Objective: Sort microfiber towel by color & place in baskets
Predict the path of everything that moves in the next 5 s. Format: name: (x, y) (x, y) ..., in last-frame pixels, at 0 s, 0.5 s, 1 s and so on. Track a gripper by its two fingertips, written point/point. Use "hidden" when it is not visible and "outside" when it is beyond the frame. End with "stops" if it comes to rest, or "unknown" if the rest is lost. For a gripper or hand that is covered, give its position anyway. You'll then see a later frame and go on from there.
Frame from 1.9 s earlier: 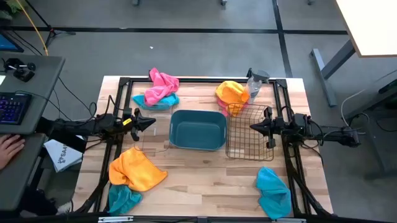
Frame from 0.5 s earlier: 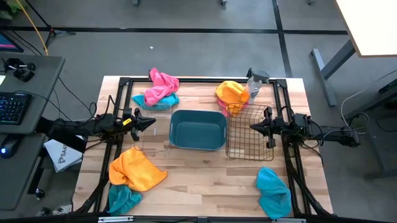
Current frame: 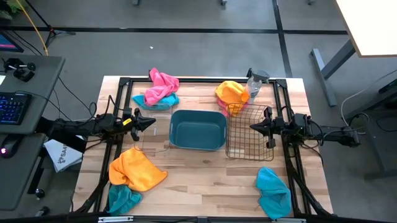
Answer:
robot's left gripper: (156, 120)/(156, 120) (156, 120)/(156, 120) (156, 120)/(156, 120) (156, 120)/(156, 120) (155, 120)/(155, 120) (138, 93)/(138, 93) (173, 90)/(173, 91) (158, 93)/(163, 96) (158, 95)/(164, 98) (160, 98)/(164, 101) (162, 89)/(162, 89)

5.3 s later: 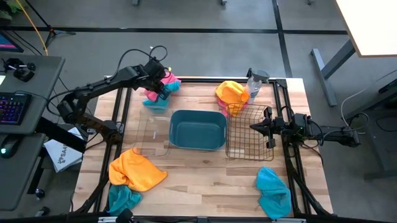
pink towel: (161, 85) (163, 92) (163, 92) (163, 92) (163, 92) (163, 92) (164, 90) (161, 129) (144, 126) (155, 139) (156, 140)
teal towel: (160, 98) (155, 105) stops
robot's left gripper: (162, 87)/(162, 87) (161, 100)/(162, 100) (158, 96)/(160, 98) (158, 100)/(160, 102) (157, 101)/(159, 103) (157, 103)/(158, 103) (162, 85)/(162, 85) (143, 110)/(143, 110) (141, 117)/(141, 117) (149, 125)/(149, 125) (152, 121)/(153, 123)

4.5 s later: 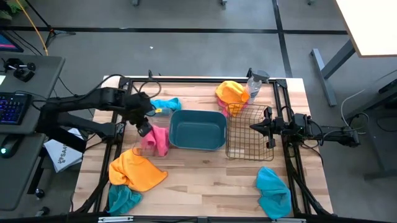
orange towel: (233, 95) (233, 95) (233, 95) (233, 95) (233, 95) (233, 95) (233, 95) (233, 96) (231, 95) (227, 93) (199, 98)
robot's left gripper: (149, 125)/(149, 125) (152, 121)/(153, 123) (160, 123)/(162, 127) (176, 113)/(178, 118) (177, 97)/(179, 101) (175, 92)/(178, 96) (169, 99)/(171, 103) (165, 96)/(166, 101) (165, 96)/(166, 101) (164, 93)/(166, 98) (163, 87)/(166, 92)
robot's right gripper: (250, 127)/(250, 127) (250, 127)/(250, 127) (250, 127)/(250, 127) (251, 117)/(251, 117) (279, 90)/(279, 90) (231, 89)/(231, 89) (226, 90)/(232, 85) (229, 93)/(235, 87) (233, 94)/(238, 88) (223, 79)/(223, 79) (221, 89)/(221, 89)

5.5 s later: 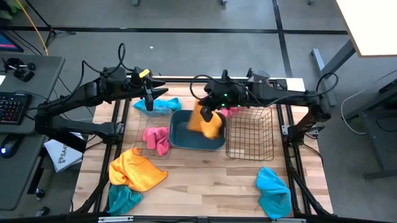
orange towel: (205, 121) (191, 126) (197, 132) stops
pink towel: (232, 100) (232, 100) (232, 100) (232, 100) (232, 100) (232, 101) (233, 102) (233, 102) (233, 102) (225, 102) (158, 85)
robot's left gripper: (165, 83)/(168, 88) (166, 85)/(168, 90) (166, 85)/(168, 91) (169, 86)/(171, 92) (170, 87)/(172, 92) (170, 86)/(172, 92) (170, 86)/(172, 92) (170, 86)/(172, 92) (169, 85)/(172, 91) (161, 73)/(163, 79) (126, 51)/(126, 58)
robot's right gripper: (197, 104)/(197, 104) (201, 121)/(202, 120) (217, 150)/(220, 145) (203, 109)/(208, 107) (217, 95)/(223, 91) (232, 101)/(239, 98) (236, 98)/(243, 95) (237, 97)/(244, 94) (242, 103)/(245, 102) (220, 87)/(220, 87) (170, 83)/(170, 83)

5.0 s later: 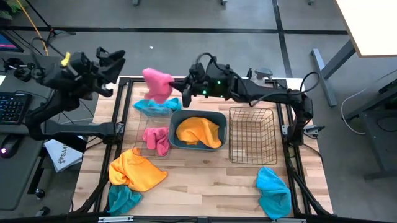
pink towel: (158, 85) (155, 108) (154, 118) (153, 128) stops
robot's left gripper: (126, 51)/(126, 58) (126, 51)/(126, 58) (126, 51)/(127, 58) (128, 52)/(128, 59) (135, 58)/(136, 64) (169, 79)/(173, 82) (163, 100)/(168, 102) (165, 102)/(170, 103) (164, 104)/(169, 106) (163, 108)/(168, 109) (170, 101)/(170, 101)
robot's right gripper: (170, 83)/(170, 83) (153, 100)/(153, 100) (151, 112)/(151, 112) (154, 124)/(155, 122) (162, 116)/(166, 107) (205, 84)/(212, 75) (215, 88)/(223, 79) (214, 91)/(222, 81) stops

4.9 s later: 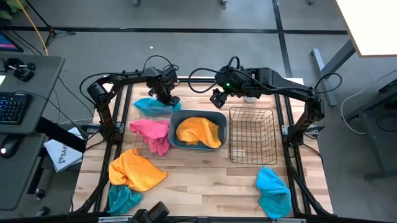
teal towel: (156, 106) (182, 81) (221, 95) (246, 120) (246, 134) stops
blue towel: (274, 193) (274, 193) (274, 193) (274, 193) (274, 193) (274, 193) (274, 193) (274, 193) (273, 193) (255, 187) (227, 175)
robot's left gripper: (168, 105)/(168, 105) (178, 74)/(178, 74) (218, 84)/(218, 84) (250, 113)/(250, 113) (245, 118)/(245, 121) (222, 92)/(223, 95) (192, 52)/(191, 58) (182, 56)/(180, 64) (181, 57)/(180, 64) (176, 51)/(176, 59) (173, 51)/(172, 59)
robot's right gripper: (214, 91)/(222, 82) (218, 83)/(228, 74) (246, 59)/(259, 53) (250, 60)/(264, 56) (249, 66)/(262, 61) (244, 115)/(253, 108) (268, 190)/(277, 183) (276, 193)/(287, 189) (279, 193)/(286, 190) (273, 206)/(273, 206) (238, 128)/(238, 128)

